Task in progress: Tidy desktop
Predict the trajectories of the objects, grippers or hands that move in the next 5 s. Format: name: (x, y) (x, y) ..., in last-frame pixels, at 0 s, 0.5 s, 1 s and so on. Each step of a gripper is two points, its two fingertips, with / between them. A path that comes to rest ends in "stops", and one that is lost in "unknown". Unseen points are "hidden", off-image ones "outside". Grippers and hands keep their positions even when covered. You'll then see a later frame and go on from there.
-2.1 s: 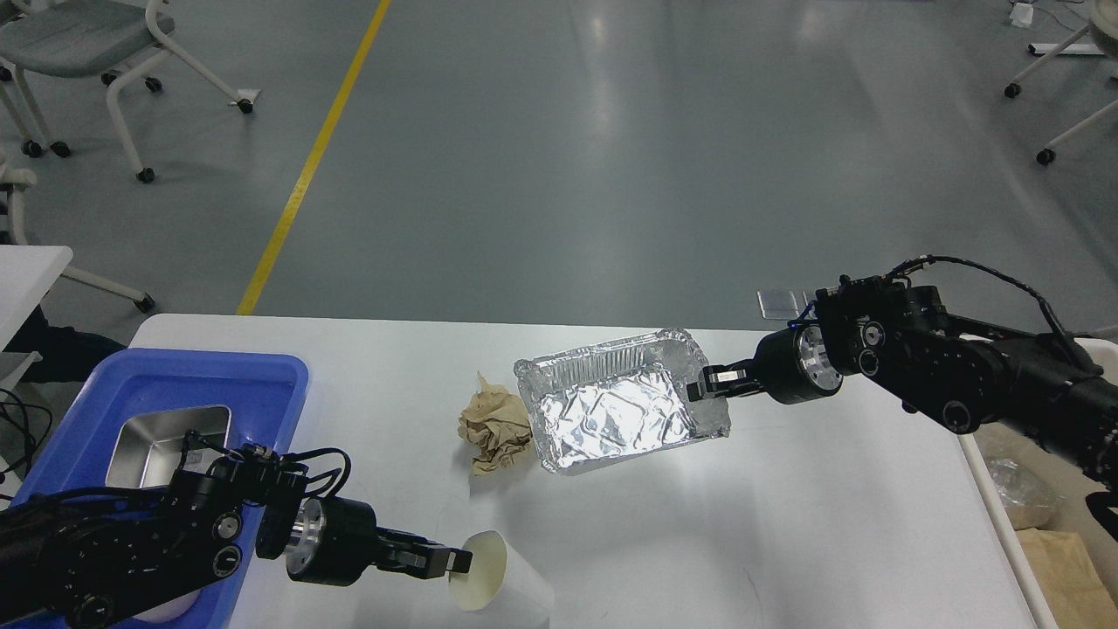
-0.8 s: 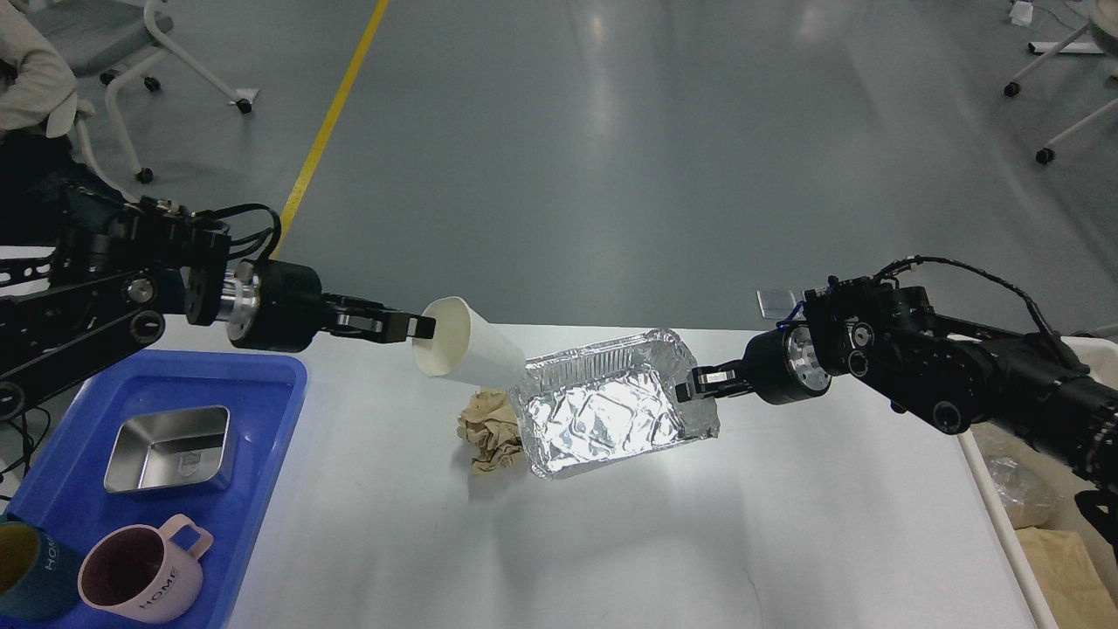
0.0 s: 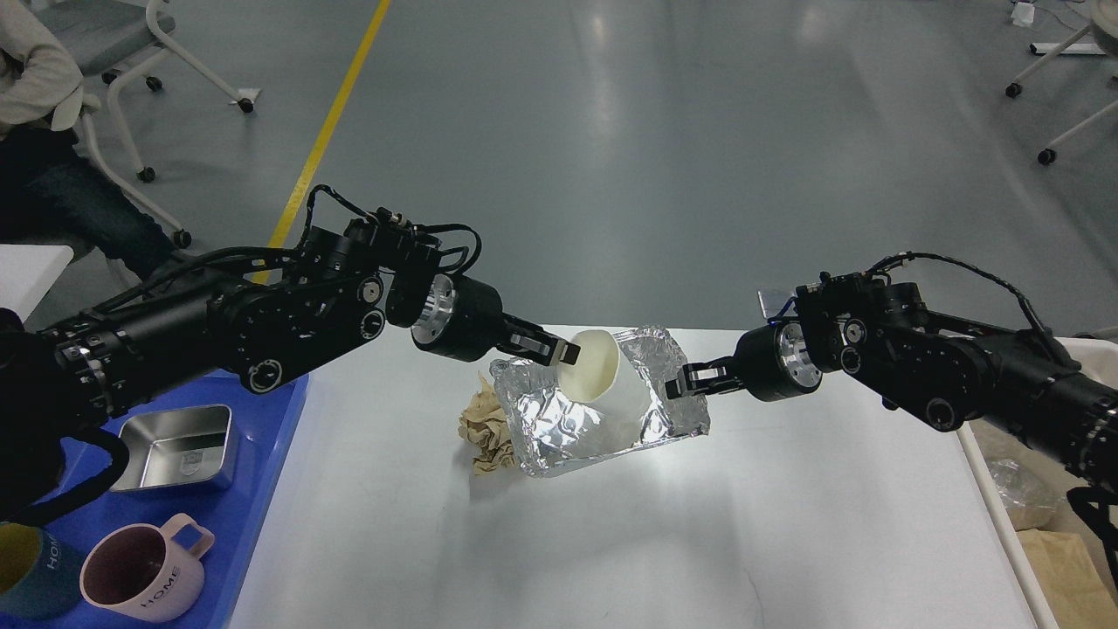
white paper cup: (604, 374) (598, 364) (597, 397) (571, 424) stops
robot's left gripper: (573, 349)/(570, 348) (595, 332)/(565, 321) (620, 292)/(587, 286) (508, 243)/(471, 250) (285, 270)/(249, 294) (149, 335)/(107, 360) (139, 408)/(101, 434) (210, 400)/(170, 425) (341, 399)/(301, 419) (438, 412)/(394, 419) (491, 419)/(445, 416)

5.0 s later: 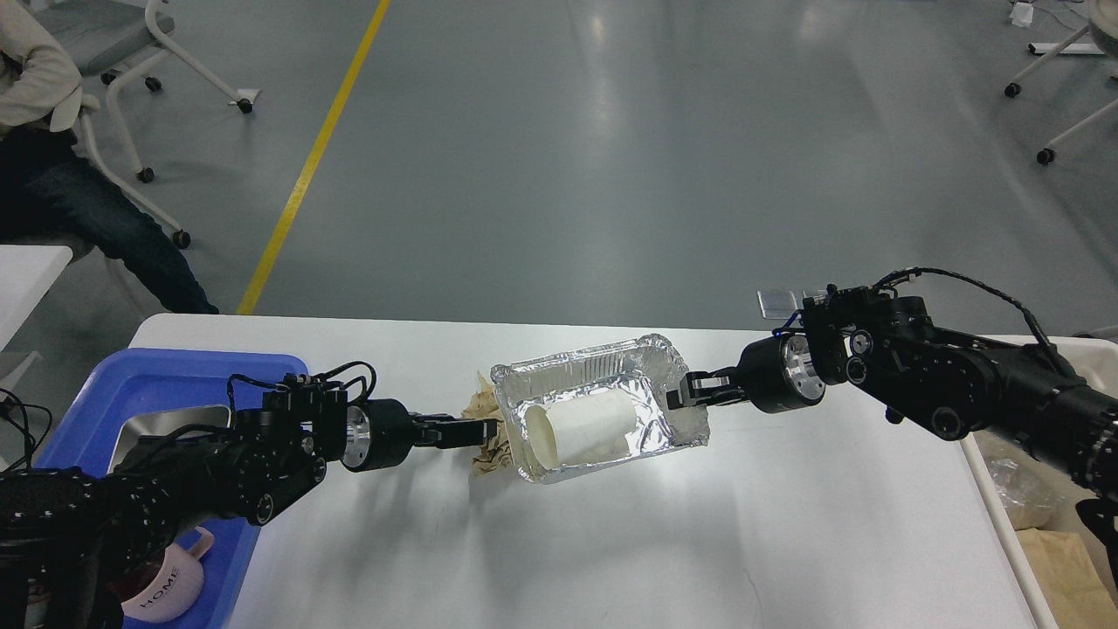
white paper cup: (580, 426) (581, 425) (580, 426) (577, 427) (574, 428) (576, 428) (576, 426) (571, 425) (571, 416) (595, 404) (626, 383)
crumpled brown paper: (494, 426) (493, 427) (488, 428) (410, 365) (328, 298) (346, 270) (521, 301) (580, 342) (587, 341) (618, 333) (656, 318)
aluminium foil tray: (599, 407) (600, 406) (600, 405) (595, 407) (591, 409) (592, 409) (592, 409) (589, 405) (587, 398) (613, 385) (647, 364)
robot's left gripper: (490, 418)/(444, 416) (518, 440)/(485, 431) (488, 439)/(488, 439) (451, 400)/(451, 400) (324, 319)/(324, 319) (316, 285)/(316, 285) (487, 318)/(486, 317) (557, 357)/(554, 355) (577, 359)/(542, 344) (599, 303)/(552, 295) (437, 133)/(412, 175)
robot's right gripper: (662, 400)/(662, 400) (663, 400)/(663, 400) (662, 399)/(662, 399) (664, 399)/(664, 399) (656, 402)/(656, 402) (656, 401)/(656, 401) (657, 401)/(657, 401) (651, 399)/(651, 399) (651, 398)/(651, 398) (656, 390)/(656, 390) (696, 373)/(696, 373)

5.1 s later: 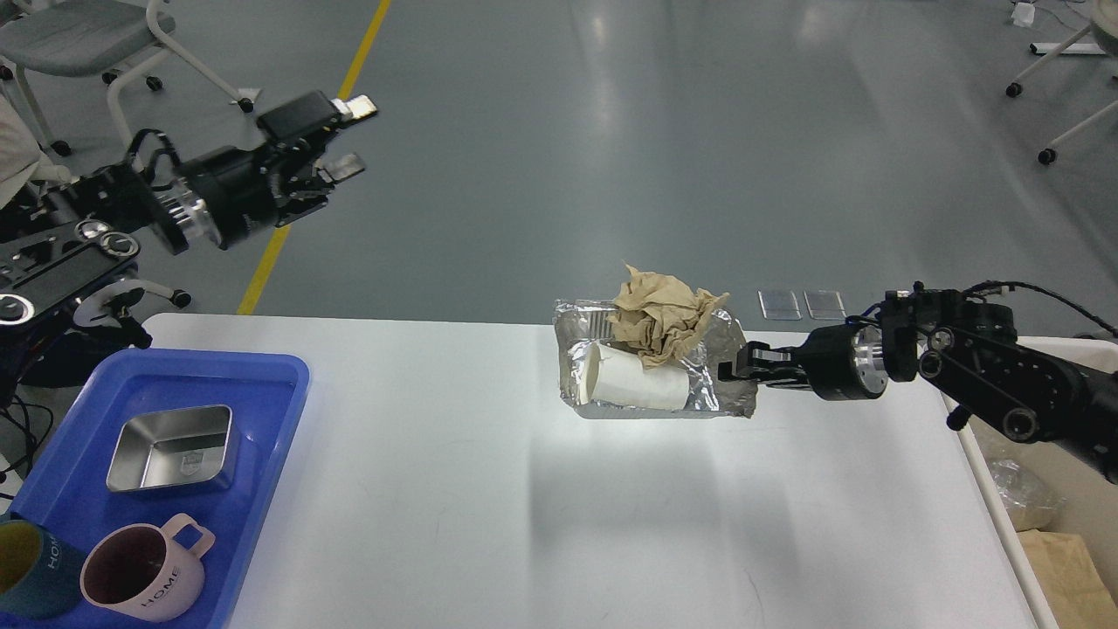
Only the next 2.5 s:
white paper cup: (632, 379) (754, 352) (930, 343) (992, 380) (992, 427) (993, 465)
crumpled brown paper: (664, 314) (799, 299) (992, 303) (1051, 357) (1035, 422) (1023, 475)
aluminium foil tray: (653, 360) (781, 341) (963, 341) (1028, 390) (1029, 452) (1032, 503)
robot's left gripper: (372, 101)/(361, 155) (215, 123)/(261, 185) (254, 225)/(299, 283) (290, 257)/(333, 312) (301, 261)/(342, 316) (193, 250)/(253, 299)
robot's right gripper: (712, 369)/(712, 369) (834, 365)/(834, 365) (1021, 370)/(1021, 370) outside outside (1105, 210)/(1057, 274)

